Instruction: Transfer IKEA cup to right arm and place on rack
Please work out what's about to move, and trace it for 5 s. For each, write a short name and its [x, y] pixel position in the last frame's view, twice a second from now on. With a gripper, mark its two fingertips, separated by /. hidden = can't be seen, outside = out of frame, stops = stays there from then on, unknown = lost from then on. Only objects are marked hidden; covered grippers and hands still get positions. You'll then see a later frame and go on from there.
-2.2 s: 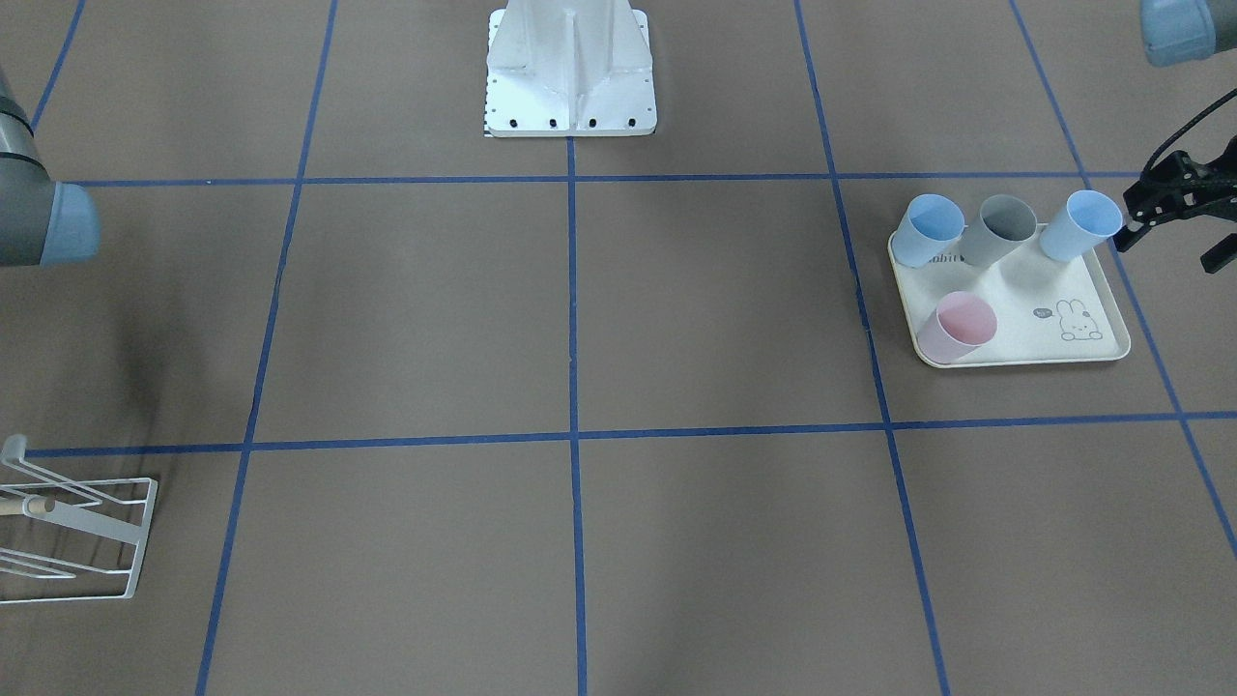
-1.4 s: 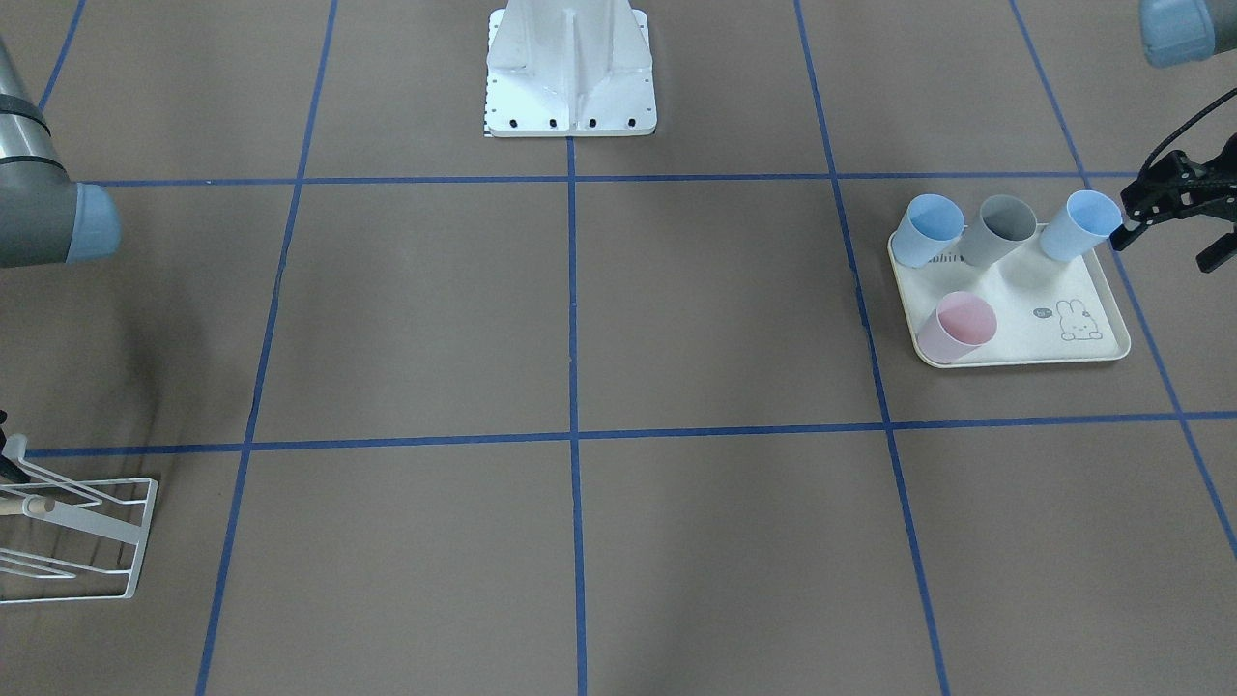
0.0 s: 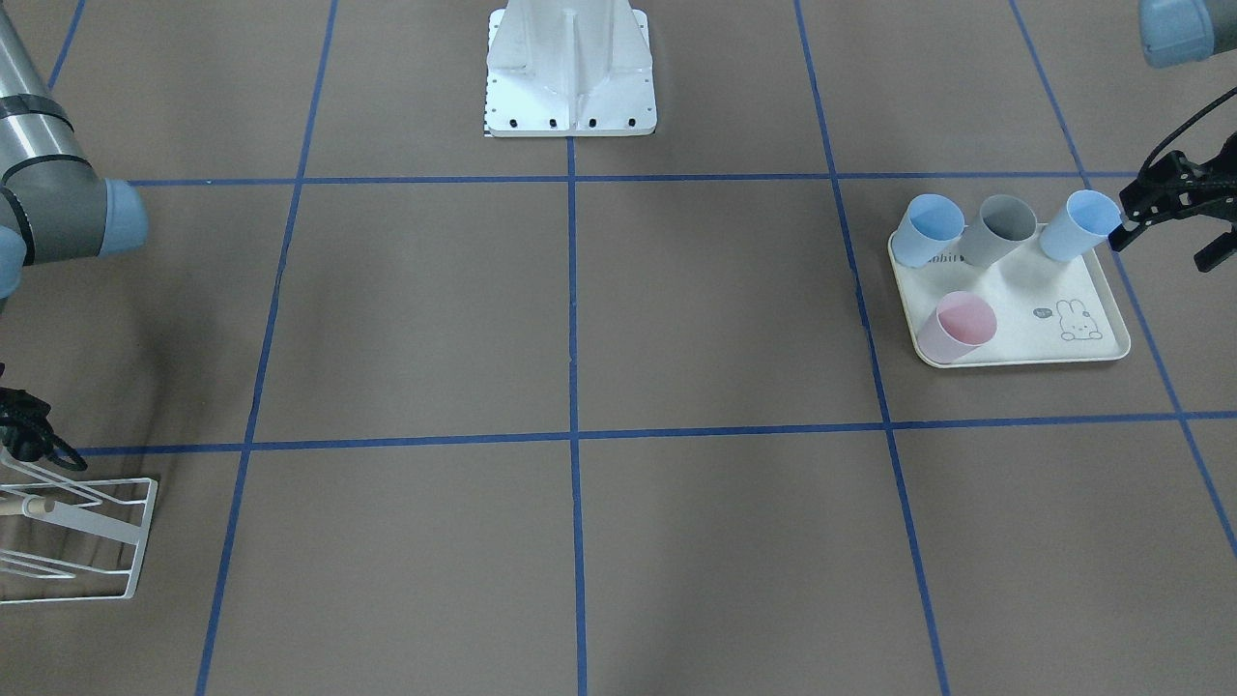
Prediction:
robot's left gripper: [1195, 266]/[1115, 246] [1195, 266]/[1115, 246] [1196, 265]/[1116, 246] [1200, 264]/[1118, 243] [1195, 264]/[1113, 244] [1127, 292]/[1049, 284] [1076, 304]/[1005, 297] [1038, 321]/[981, 314] [1008, 323]/[977, 319] [998, 323]/[977, 320] [986, 320]/[985, 319]
robot's right gripper: outside outside outside outside [138, 362]/[26, 411] [241, 322]/[147, 371] [325, 302]/[236, 348] [342, 296]/[257, 342] stops

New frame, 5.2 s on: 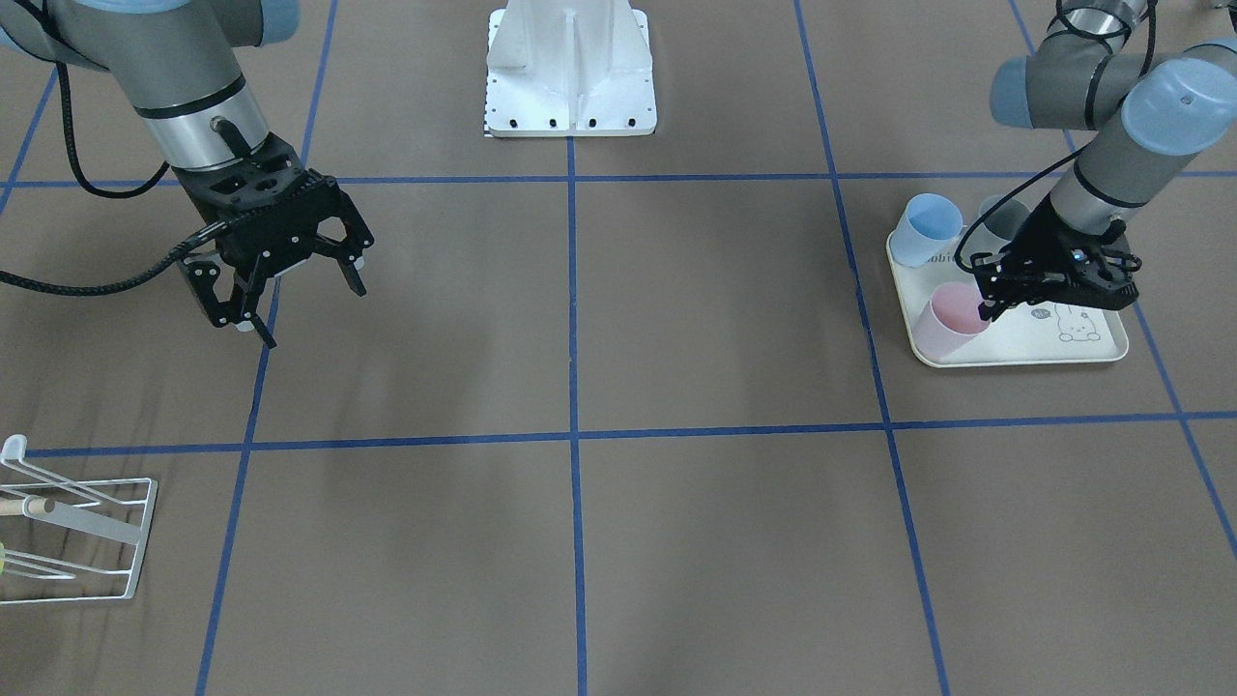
pink cup: [951, 321] [930, 279] [903, 235] [793, 171] [734, 151] [682, 141] [650, 145] [640, 146] [630, 147] stops
robot's left gripper: [985, 317]/[984, 317] [1013, 295]/[1011, 295] [943, 224]/[942, 223] [835, 158]/[834, 158] [750, 131]/[749, 131] [718, 134]/[717, 134] [688, 139]/[687, 139] [675, 141]/[674, 141] [671, 141]/[670, 140] [667, 150]/[666, 150] [666, 150]/[665, 150]
robot's right gripper: [354, 295]/[271, 342] [408, 299]/[337, 354] [490, 293]/[432, 350] [573, 242]/[524, 297] [607, 197]/[565, 250] [615, 181]/[578, 231] [627, 166]/[592, 215] [630, 160]/[595, 209] stops

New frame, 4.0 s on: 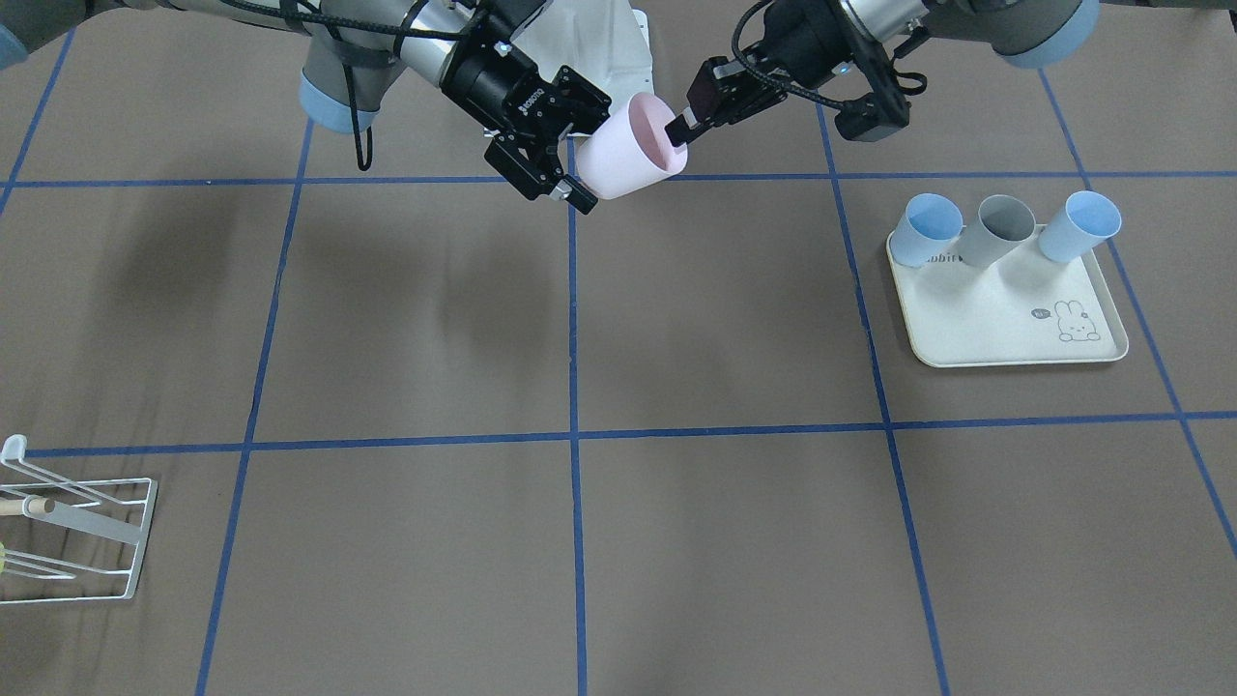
pink cup: [630, 147] [629, 148] [628, 149] [626, 151] [609, 173] [586, 198] [382, 309] [179, 421] [29, 503] hidden hidden
robot's left gripper: [671, 141]/[670, 141] [667, 150]/[666, 150] [666, 150]/[665, 150] [664, 147]/[655, 147] [703, 148]/[657, 142] [807, 216]/[752, 211] [911, 257]/[848, 248] [926, 259]/[862, 250] stops
robot's right gripper: [630, 157]/[595, 206] [630, 156]/[595, 205] [630, 159]/[599, 203] [631, 164]/[606, 199] [620, 180]/[593, 215] [539, 241]/[502, 271] [380, 321]/[328, 348] [158, 412]/[110, 450] outside outside outside

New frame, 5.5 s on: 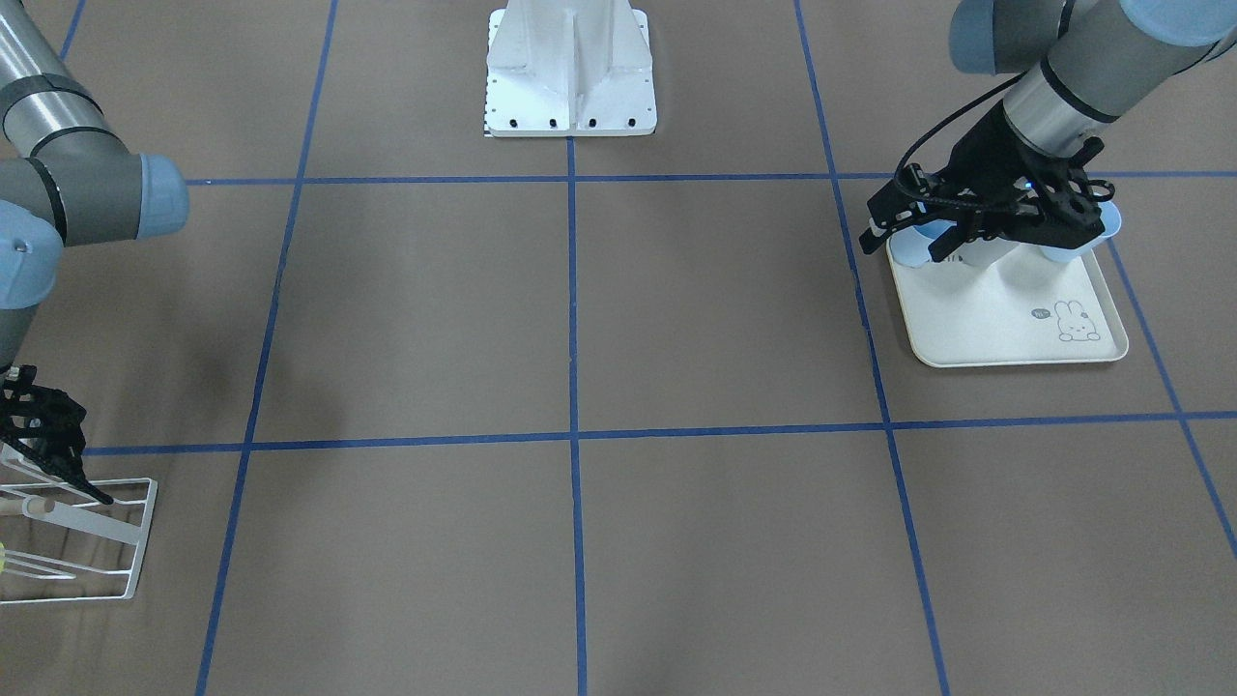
robot's left gripper: [929, 257]/[865, 248] [929, 257]/[865, 249] [929, 257]/[865, 248] [929, 257]/[865, 248] [932, 256]/[869, 248] [1015, 260]/[949, 250] [1100, 254]/[1028, 243] [1143, 227]/[1073, 214] [1160, 229]/[1096, 215] [1167, 213]/[1105, 202] [1154, 223]/[1103, 214]
robot's right gripper: outside outside outside outside outside [49, 477]/outside [254, 383]/[154, 428] [398, 327]/[312, 367] [429, 312]/[347, 353] stops

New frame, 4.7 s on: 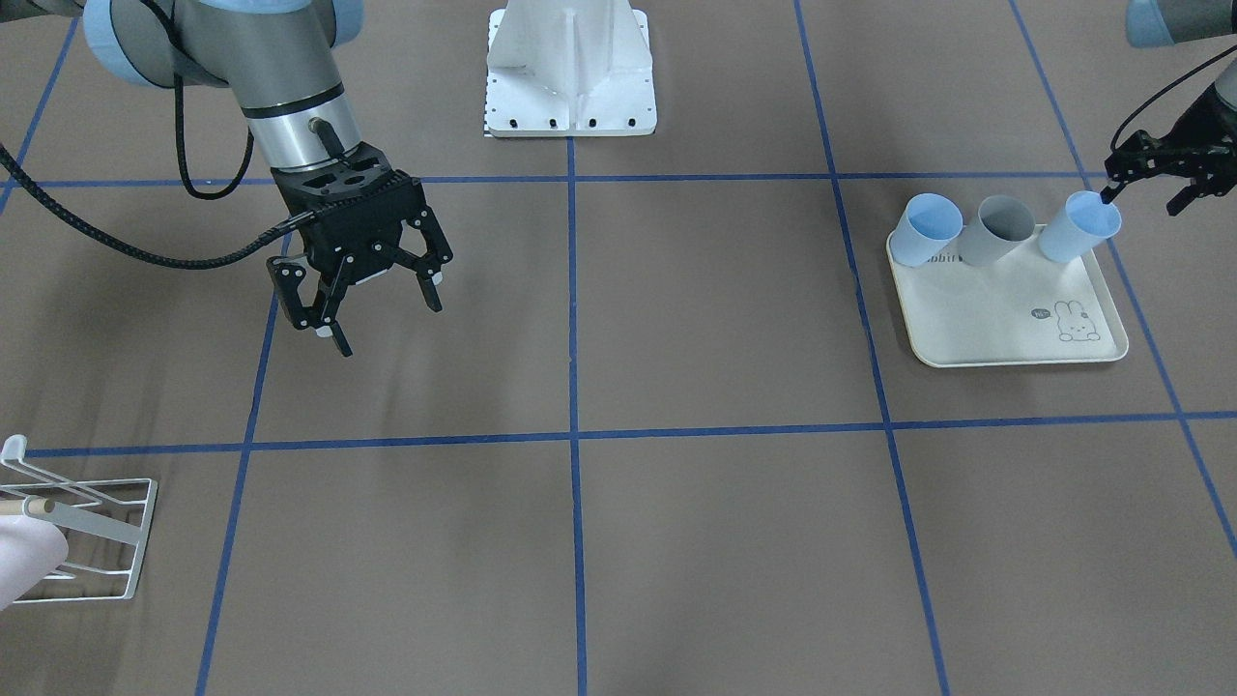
light blue cup: [1079, 226] [1079, 226] [1079, 226] [1085, 228] [1090, 231] [1099, 233] [1091, 227] [979, 192] [867, 157] [769, 129] [744, 136]
robot's left gripper: [1163, 214]/[1105, 204] [1151, 231]/[1101, 222] [1128, 236]/[1107, 232] [1113, 231]/[1103, 229] [1112, 226]/[1111, 226] [1182, 241]/[1181, 241] [1137, 208]/[1136, 208] [985, 157]/[984, 157] [866, 137]/[865, 137] [814, 128]/[814, 127] [780, 138]/[779, 138]
robot's right gripper: [431, 311]/[350, 352] [430, 312]/[349, 352] [429, 314]/[348, 354] [430, 314]/[349, 354] [443, 309]/[365, 351] [520, 284]/[450, 331] [594, 258]/[529, 303] [652, 213]/[593, 253] [692, 171]/[644, 213] [700, 162]/[654, 205] [706, 156]/[661, 198]

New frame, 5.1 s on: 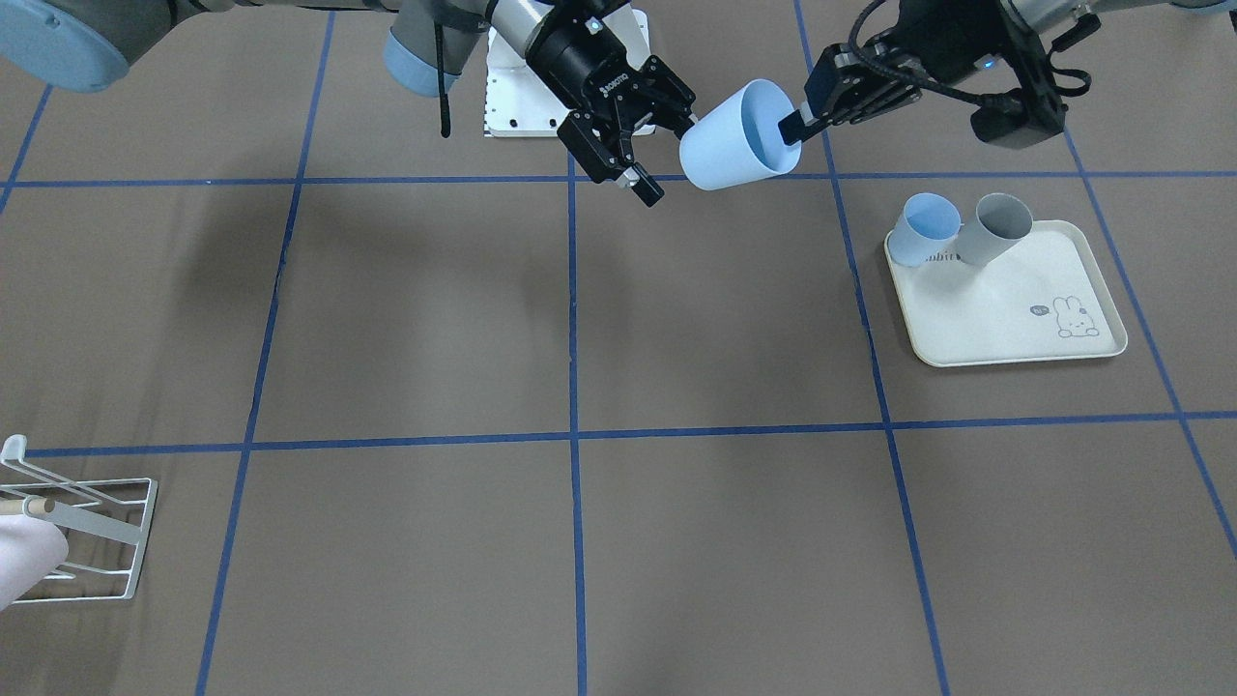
light blue cup: [738, 137] [720, 141] [703, 145] [664, 193] [614, 253] [563, 314] hidden hidden hidden hidden hidden
robot's left gripper: [777, 138]/[776, 138] [756, 145]/[755, 145] [745, 146]/[744, 146] [744, 143]/[727, 140] [795, 148]/[733, 130] [909, 210]/[850, 192] [1057, 274]/[986, 260] [1158, 288]/[1074, 271] stops
robot's right gripper: [707, 155]/[662, 197] [711, 151]/[667, 192] [711, 154]/[669, 192] [708, 166]/[676, 195] [686, 195]/[652, 222] [590, 296]/[547, 325] [405, 384]/[352, 422] [109, 398]/[50, 441] outside outside outside

